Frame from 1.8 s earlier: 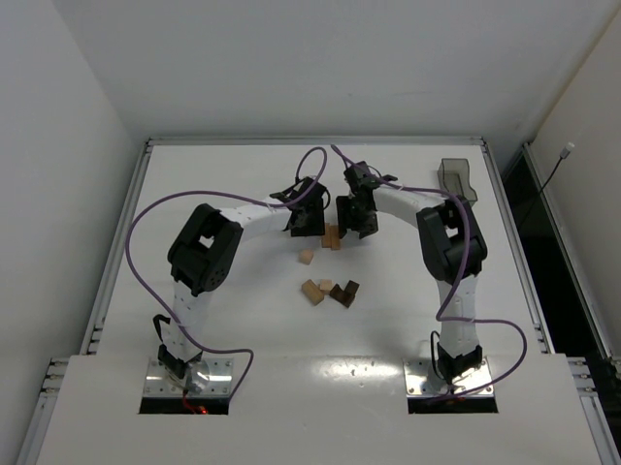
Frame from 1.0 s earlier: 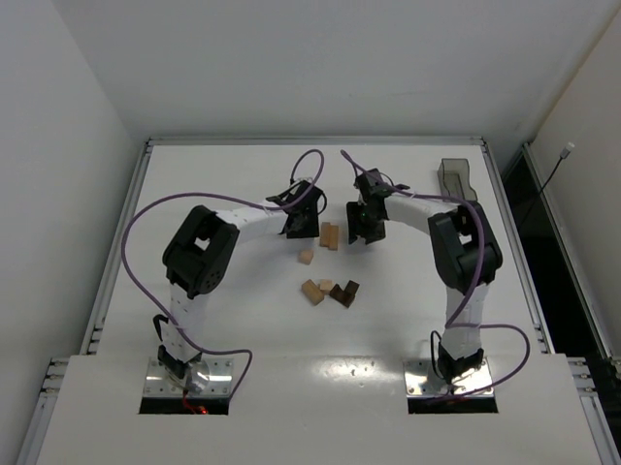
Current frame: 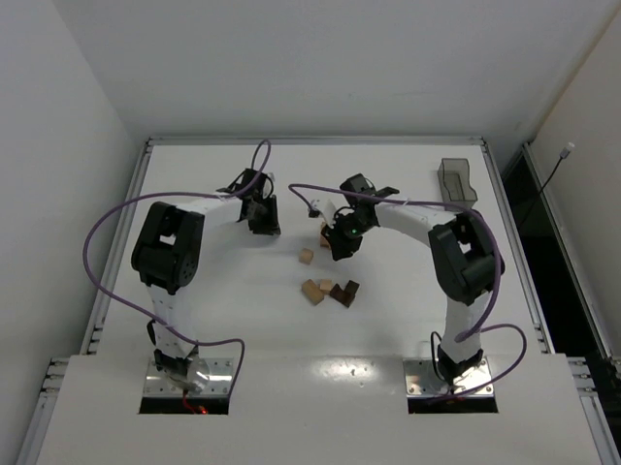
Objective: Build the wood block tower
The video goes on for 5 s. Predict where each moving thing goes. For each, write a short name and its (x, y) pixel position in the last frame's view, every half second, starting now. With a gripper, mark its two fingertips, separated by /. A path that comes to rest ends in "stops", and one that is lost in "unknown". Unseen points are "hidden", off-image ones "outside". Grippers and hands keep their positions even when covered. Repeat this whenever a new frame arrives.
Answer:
robot's right gripper: (334, 258)/(335, 256) (336, 264)/(337, 261) (333, 264)/(335, 259) (331, 262)/(333, 256) (330, 262)/(333, 254) (329, 259)/(333, 251) (328, 258)/(331, 250) (328, 257)/(332, 250) (329, 257)/(331, 252) (345, 277)/(347, 273) (370, 237)/(373, 235)

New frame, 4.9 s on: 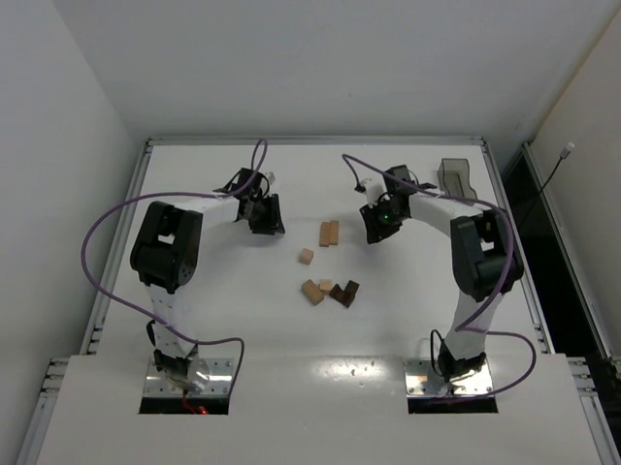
robot's left gripper: (279, 233)/(285, 232) (300, 245)/(301, 245) (300, 245)/(302, 245) (299, 244)/(301, 244) (299, 244)/(300, 244) (299, 244)/(300, 244) (285, 243)/(287, 243) (269, 250)/(290, 261) (302, 279)/(310, 304) (304, 255)/(315, 267) (301, 254)/(312, 261)
robot's right gripper: (368, 242)/(371, 239) (362, 228)/(366, 227) (348, 228)/(352, 227) (343, 228)/(346, 227) (340, 228)/(343, 227) (340, 228)/(343, 227) (365, 242)/(371, 239) (379, 255)/(398, 241) (400, 253)/(422, 240) (405, 252)/(427, 241) (406, 253)/(428, 242)

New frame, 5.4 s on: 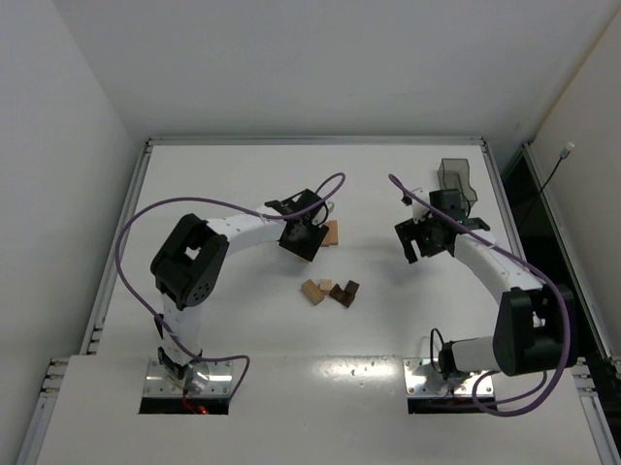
small light wood cube: (306, 256) (306, 256) (305, 255) (304, 243) (318, 225) (324, 224) stops
robot's left gripper: (300, 253)/(311, 259) (302, 256)/(312, 261) (307, 251)/(312, 254) (296, 245)/(302, 247) (320, 222)/(326, 222) (325, 224)/(331, 223) (327, 226)/(333, 226) (327, 227)/(333, 227) (328, 224)/(334, 224) (327, 222)/(333, 222) (321, 222)/(338, 223)

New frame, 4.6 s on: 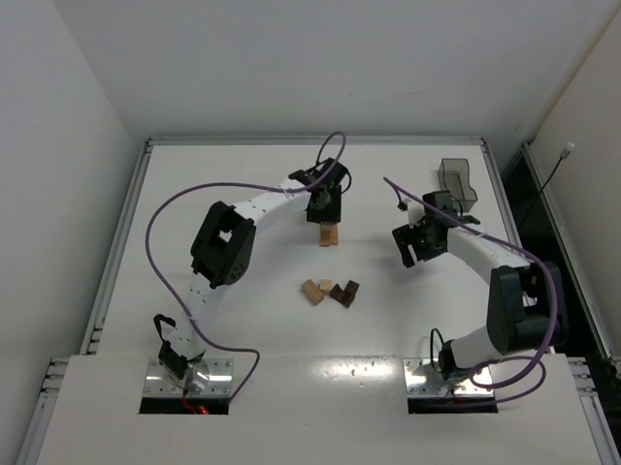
small light wood cube: (326, 286) (326, 286) (326, 286) (326, 286) hidden hidden hidden (333, 248) (326, 244) (330, 240) (333, 239)
robot's left gripper: (325, 222)/(334, 222) (319, 224)/(337, 225) (325, 257)/(333, 266) (320, 277)/(324, 288) (328, 281)/(331, 293) (328, 286)/(329, 291) (331, 268)/(335, 274) (336, 246)/(342, 249) (326, 243)/(333, 245) (329, 239)/(336, 241) (333, 238)/(340, 239)

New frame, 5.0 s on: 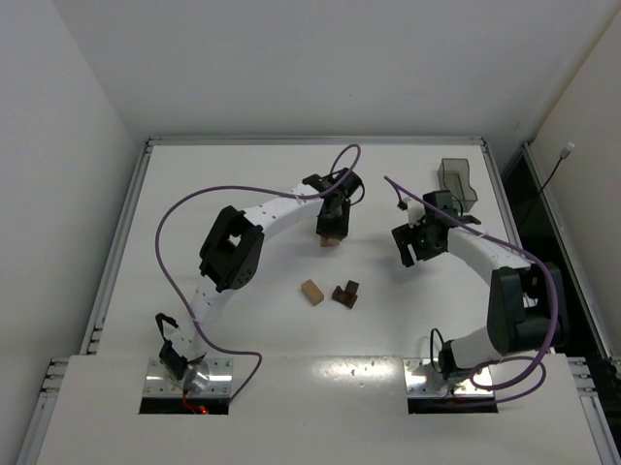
tan rectangular wood block: (312, 292) (312, 292) (312, 292) (312, 292) (312, 292) (312, 292) (312, 292) (312, 292) (313, 291) (319, 272) (328, 222)
robot's left gripper: (333, 238)/(340, 239) (328, 237)/(335, 237) (329, 235)/(336, 235) (324, 235)/(342, 235) (312, 187)/(343, 185) (231, 191)/(260, 180) (228, 195)/(257, 185) (225, 197)/(254, 186) (223, 196)/(251, 185) stops
robot's right gripper: (403, 261)/(423, 252) (403, 261)/(423, 253) (403, 262)/(423, 253) (402, 262)/(422, 254) (385, 269)/(402, 252) (315, 286)/(317, 262) (306, 292)/(314, 277) (306, 295)/(313, 284) (309, 297)/(312, 292) (314, 279)/(318, 275) (324, 219)/(330, 218)

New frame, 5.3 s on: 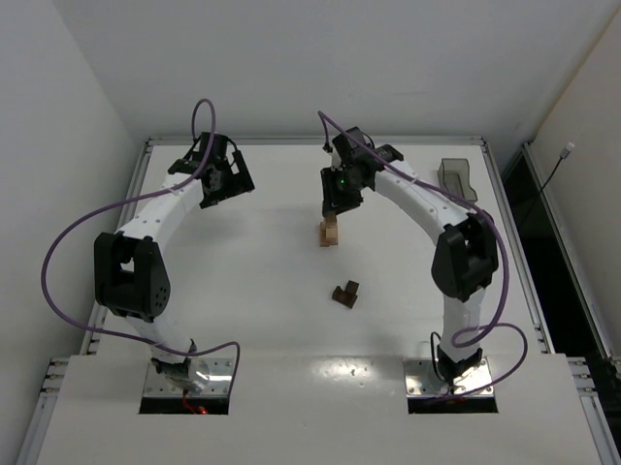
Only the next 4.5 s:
robot's left gripper: (221, 201)/(249, 190) (221, 200)/(249, 189) (222, 204)/(250, 193) (222, 205)/(251, 194) (223, 206)/(252, 196) (223, 206)/(252, 196) (223, 208)/(251, 198) (233, 207)/(262, 203) (238, 208)/(266, 206) (239, 210)/(267, 208)
robot's right gripper: (326, 213)/(332, 212) (329, 217)/(335, 217) (327, 221)/(333, 221) (327, 221)/(333, 221) (329, 222)/(335, 222) (321, 223)/(338, 223) (336, 229)/(355, 219) (390, 300)/(391, 285) (371, 303)/(364, 291) (361, 300)/(352, 292)

